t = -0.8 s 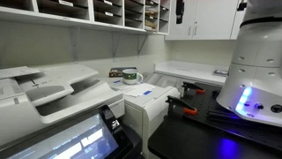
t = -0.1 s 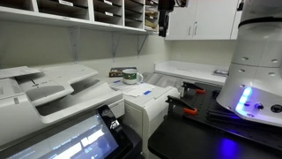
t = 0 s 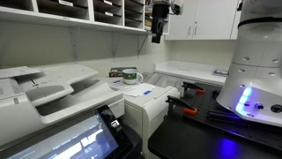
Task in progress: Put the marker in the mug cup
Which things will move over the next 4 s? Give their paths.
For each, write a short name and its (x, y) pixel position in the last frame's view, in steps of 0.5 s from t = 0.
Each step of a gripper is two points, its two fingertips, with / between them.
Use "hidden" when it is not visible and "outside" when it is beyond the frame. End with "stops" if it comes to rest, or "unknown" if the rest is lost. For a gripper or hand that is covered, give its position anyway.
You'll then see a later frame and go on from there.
marker with red cap: (116, 89) (116, 89) (116, 89) (116, 89) (116, 89) (124, 80) (134, 70) (134, 70) hidden
gripper: (157, 43)/(154, 43) (141, 66)/(136, 69) (129, 83)/(125, 87) (119, 88)/(117, 91) (119, 88)/(118, 90) (124, 77)/(123, 77) (142, 67)/(140, 68) (141, 68)/(138, 68) (135, 69)/(132, 68)

